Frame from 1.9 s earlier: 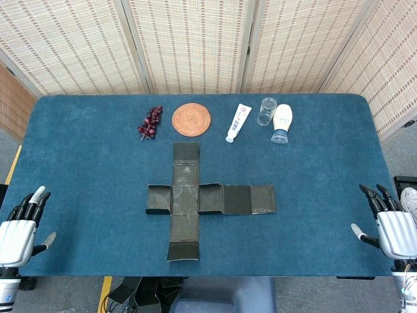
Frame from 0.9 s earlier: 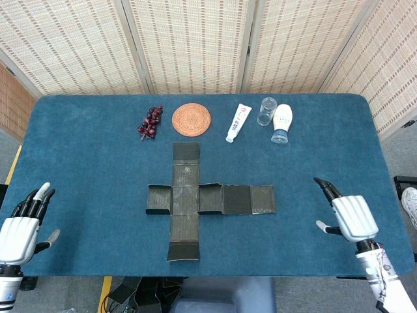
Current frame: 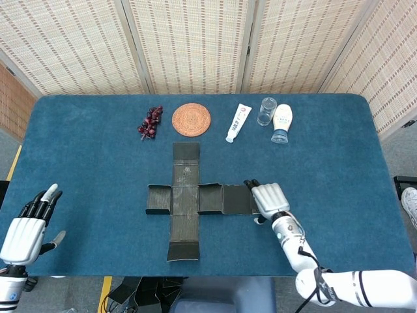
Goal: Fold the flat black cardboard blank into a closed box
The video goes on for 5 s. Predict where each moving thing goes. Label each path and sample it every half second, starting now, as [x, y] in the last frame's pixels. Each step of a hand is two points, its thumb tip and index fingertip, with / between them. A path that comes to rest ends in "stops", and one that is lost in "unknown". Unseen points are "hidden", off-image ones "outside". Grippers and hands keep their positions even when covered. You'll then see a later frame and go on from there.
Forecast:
left robot hand: [65, 231]/[62, 191] [66, 233]/[63, 192] [65, 233]/[62, 194] [63, 233]/[61, 193] [63, 232]/[60, 192] [61, 233]/[58, 193] [62, 228]/[61, 192] [86, 216]/[92, 183] [112, 209]/[124, 176] [130, 206]/[145, 172] [138, 207]/[153, 173]
right robot hand: [255, 220]/[244, 181] [242, 218]/[235, 180] [238, 216]/[231, 179] [236, 214]/[230, 180] [234, 213]/[228, 179] [232, 211]/[226, 180] [229, 210]/[223, 180] [232, 209]/[225, 178] [234, 209]/[226, 178] [234, 209]/[226, 179] [232, 211]/[222, 179]

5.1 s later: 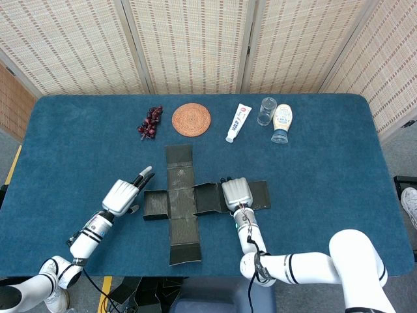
black cardboard box blank: [195, 202] [195, 202] [195, 202] [196, 203] [197, 205] [194, 208] [192, 207] [191, 205] [190, 205] [189, 208] [189, 209]
left robot hand: [139, 207]/[154, 173] [145, 209]/[160, 175] [149, 212]/[163, 173] [156, 213]/[167, 171] [162, 221]/[171, 179] [167, 226]/[175, 184] [171, 229]/[177, 187] [173, 229]/[177, 190] [176, 230]/[176, 193] [177, 233]/[176, 199] [177, 235]/[176, 200]
right robot hand: [231, 211]/[222, 179] [231, 211]/[220, 179] [231, 212]/[220, 179] [228, 209]/[214, 177] [220, 207]/[203, 179] [210, 209]/[191, 185] [205, 210]/[184, 186] [200, 209]/[180, 186] [198, 208]/[178, 184] [199, 204]/[183, 184] [204, 201]/[186, 181]

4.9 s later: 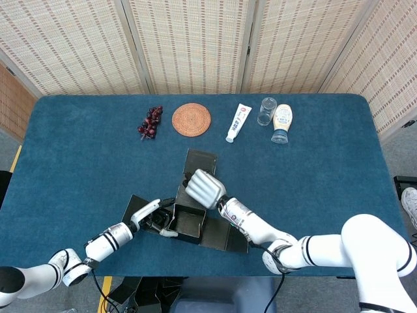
black cardboard box blank: [189, 209] [188, 211] [181, 201] [167, 183] [166, 175] [166, 171] [170, 173] [174, 179] [174, 183] [175, 186] [177, 194]
left robot hand: [177, 235]/[176, 200] [176, 234]/[174, 202] [167, 223]/[163, 193] [153, 205]/[147, 177] [152, 196]/[146, 170] [152, 193]/[146, 167] [158, 194]/[152, 168] [162, 201]/[158, 173] [165, 208]/[159, 178] [167, 214]/[161, 183] [170, 222]/[165, 190]
right robot hand: [201, 202]/[184, 183] [214, 194]/[196, 175] [235, 195]/[218, 168] [246, 202]/[229, 160] [240, 196]/[226, 158] [239, 199]/[227, 161] [223, 206]/[207, 164] [207, 203]/[188, 164] [195, 197]/[174, 167] [193, 201]/[172, 176] [187, 208]/[170, 192]

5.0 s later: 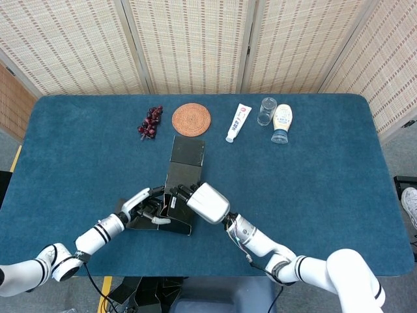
left robot hand: [171, 221]/[165, 190] [166, 228]/[162, 195] [165, 228]/[162, 195] [164, 229]/[163, 196] [164, 231]/[164, 197] [165, 231]/[163, 197] [165, 233]/[163, 198] [165, 235]/[162, 199] [166, 236]/[163, 199] [168, 235]/[163, 198] [164, 233]/[163, 193]
right robot hand: [188, 208]/[170, 191] [183, 214]/[166, 201] [181, 217]/[167, 207] [180, 220]/[168, 210] [180, 222]/[168, 213] [180, 223]/[168, 215] [181, 226]/[171, 218] [182, 228]/[173, 220] [184, 226]/[174, 217] [192, 219]/[172, 202] [207, 224]/[188, 192]

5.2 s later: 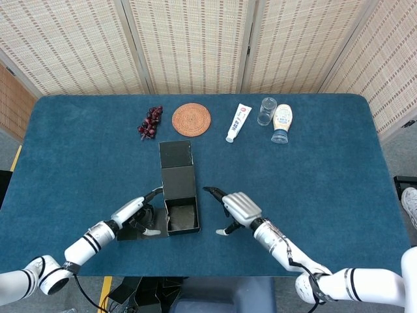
black cardboard box blank: [173, 197] [173, 199] [171, 198] [170, 198] [173, 185] [183, 163] [181, 160] [176, 163] [177, 167] [172, 172] [168, 172]
left robot hand: [160, 232]/[162, 190] [152, 224]/[155, 179] [149, 221]/[150, 176] [146, 220]/[146, 174] [132, 205]/[126, 159] [109, 189]/[93, 145] [125, 184]/[107, 141] [137, 187]/[121, 137] [141, 186]/[127, 141] [149, 191]/[149, 158] [146, 199]/[157, 173]
right robot hand: [216, 231]/[203, 188] [208, 236]/[201, 193] [201, 235]/[198, 192] [191, 234]/[193, 192] [185, 222]/[196, 186] [191, 199]/[212, 167] [188, 196]/[211, 167] [183, 202]/[204, 172] [180, 209]/[199, 175] [175, 213]/[193, 177] [173, 213]/[187, 176]

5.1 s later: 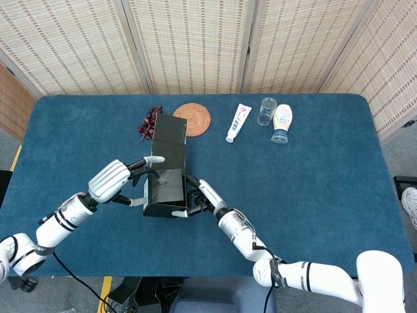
black cardboard box blank: [167, 171] [165, 171] [164, 170] [162, 173] [160, 176] [159, 177] [160, 176] [161, 175] [164, 175] [167, 178] [169, 185]
left robot hand: [146, 200]/[158, 175] [146, 202]/[161, 184] [147, 201]/[162, 188] [149, 204]/[163, 194] [151, 209]/[164, 199] [152, 210]/[165, 201] [147, 204]/[158, 199] [142, 199]/[152, 196] [137, 197]/[153, 183] [126, 196]/[142, 171] [110, 194]/[121, 164]
right robot hand: [172, 213]/[186, 175] [170, 213]/[183, 175] [169, 213]/[182, 175] [169, 214]/[180, 176] [169, 215]/[178, 177] [169, 216]/[176, 177] [170, 216]/[178, 177] [169, 216]/[179, 178] [173, 216]/[181, 178] [177, 218]/[184, 180] [179, 223]/[185, 184]

